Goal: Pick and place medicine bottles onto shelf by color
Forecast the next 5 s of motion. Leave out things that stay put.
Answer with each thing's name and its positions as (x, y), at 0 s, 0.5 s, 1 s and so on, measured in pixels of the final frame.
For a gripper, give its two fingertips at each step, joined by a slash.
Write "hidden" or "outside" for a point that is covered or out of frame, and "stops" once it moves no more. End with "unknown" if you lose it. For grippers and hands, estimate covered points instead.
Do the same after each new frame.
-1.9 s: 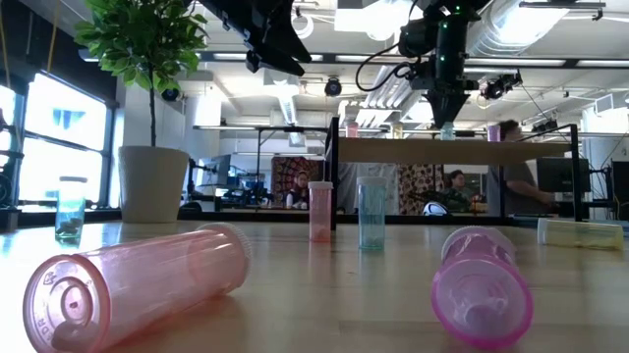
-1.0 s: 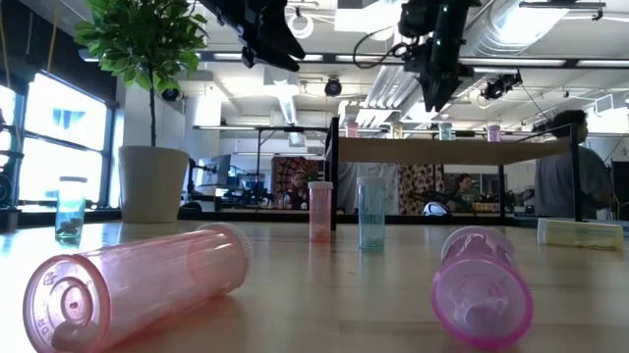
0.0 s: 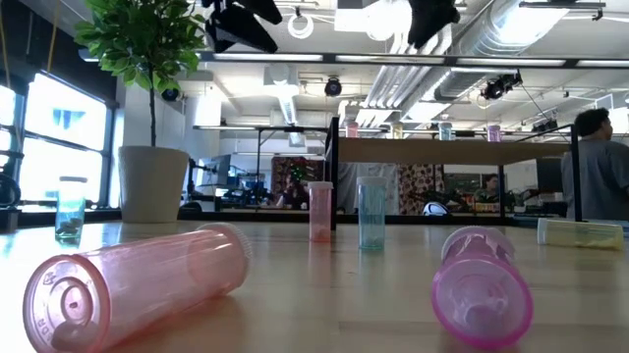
pink medicine bottle: (320, 212) (320, 212) (320, 212) (320, 212) (320, 212) (320, 212) (320, 212) (319, 200) (319, 169) (305, 113) (293, 71)
robot's left gripper: (282, 54)/(288, 31) (283, 64)/(296, 37) (268, 115)/(280, 99) (294, 178)/(308, 171) (316, 211)/(332, 208) (318, 216)/(334, 215) (322, 216)/(333, 215) (326, 214)/(333, 213) (329, 187)/(335, 184) (311, 116)/(315, 111) (288, 76)/(290, 71)
robot's right gripper: (411, 45)/(417, 50) (416, 22)/(421, 27) (414, 21)/(420, 27) (413, 21)/(420, 27) (412, 20)/(419, 27) (412, 20)/(419, 27) (412, 21)/(420, 27) (412, 21)/(420, 27) (408, 12)/(414, 21) outside/(408, 13) outside/(383, 8)

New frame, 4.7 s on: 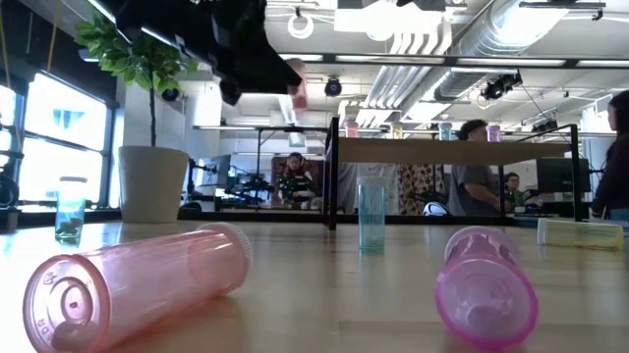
pink medicine bottle: (296, 84) (291, 61) (288, 44) (289, 45) (289, 44) (291, 42) (292, 40) (293, 39) (294, 38) (306, 31) (349, 13)
robot's left gripper: (301, 92)/(304, 87) (286, 70)/(288, 66) (292, 52)/(293, 47) (291, 53)/(294, 48) (291, 53)/(294, 48) (293, 51)/(295, 45) (297, 44)/(300, 38) (297, 45)/(300, 38) (297, 45)/(300, 38) (294, 50)/(301, 37) (292, 55)/(299, 43)
robot's right gripper: outside/(399, 6) outside/(369, 13) outside outside/(301, 2) outside/(287, 18) (287, 6)/(285, 28) (293, 16)/(291, 33) (292, 19)/(292, 30) (293, 20)/(292, 29) (299, 17)/(299, 26) outside

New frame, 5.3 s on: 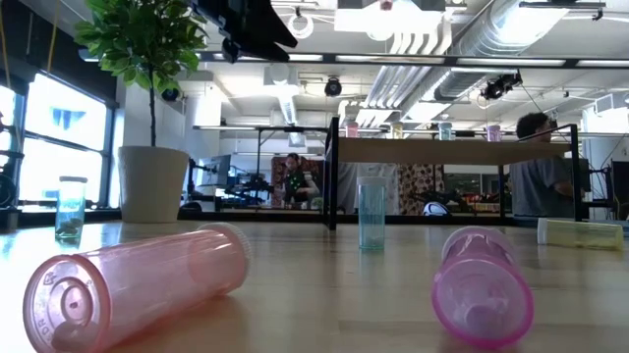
pink medicine bottle: (385, 2) (392, 47) (369, 81) (364, 97) (364, 108) (360, 119) (357, 124) stops
robot's left gripper: (289, 60)/(297, 49) (286, 64)/(295, 54) (282, 70)/(292, 60) (279, 72)/(290, 63) stops
robot's right gripper: outside (387, 34)/(390, 41) (365, 66)/(366, 72) (355, 95)/(356, 99) (355, 85)/(356, 89) (355, 101)/(355, 105) (355, 115)/(356, 118) (354, 117)/(355, 120) (353, 115)/(354, 119) stops

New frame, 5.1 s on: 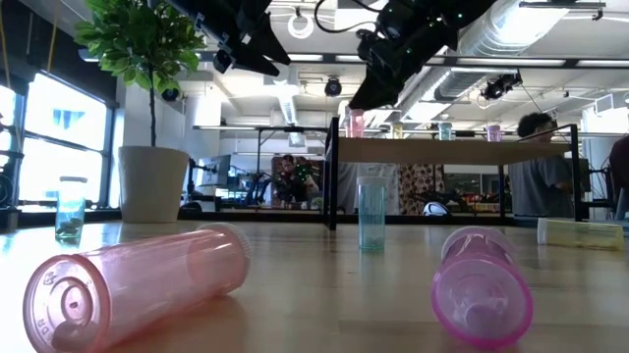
robot's left gripper: (277, 73)/(288, 64) (277, 73)/(288, 65) (279, 72)/(289, 63) (280, 73)/(289, 63) (282, 70)/(290, 60) (284, 69)/(293, 56) (287, 65)/(295, 49) (288, 62)/(296, 45) (282, 70)/(290, 54) stops
robot's right gripper: (350, 107)/(352, 113) (362, 90)/(364, 98) (382, 59)/(386, 73) (416, 48)/(421, 64) (509, 56)/(510, 74) outside outside outside outside outside outside

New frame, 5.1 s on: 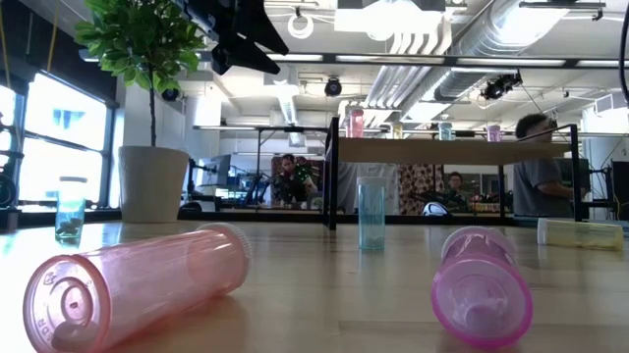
yellow medicine bottle: hidden hidden hidden hidden hidden hidden (482, 91) (414, 92) (423, 86) (433, 80) (428, 86)
robot's left gripper: (280, 72)/(289, 57) (280, 72)/(289, 57) (280, 72)/(289, 57) (280, 72)/(289, 57) (280, 72)/(289, 57) (279, 75)/(288, 61) (273, 84)/(280, 72) stops
robot's right gripper: outside outside outside outside outside outside (450, 59)/(456, 79) (407, 60)/(412, 70) (421, 32)/(425, 36) (457, 46)/(463, 50) (423, 71)/(427, 75)

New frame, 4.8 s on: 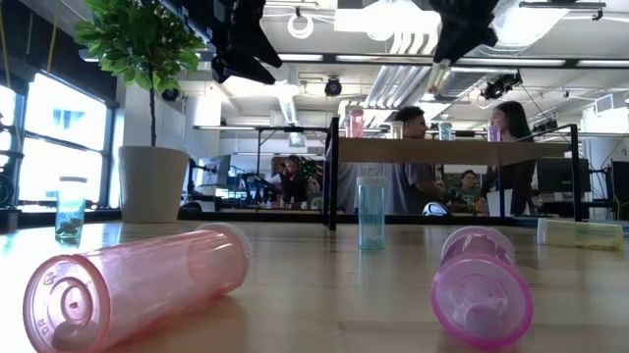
yellow medicine bottle: (438, 76) (413, 101) (408, 119) (408, 123) stops
robot's right gripper: (437, 64)/(442, 69) (413, 87)/(416, 92) (407, 106)/(409, 110) (405, 110)/(408, 115) (408, 113)/(410, 117) (407, 113)/(409, 117) (408, 113)/(411, 118) (409, 114)/(411, 118) (407, 113)/(410, 118) (404, 114)/(406, 118) (398, 112)/(401, 116)

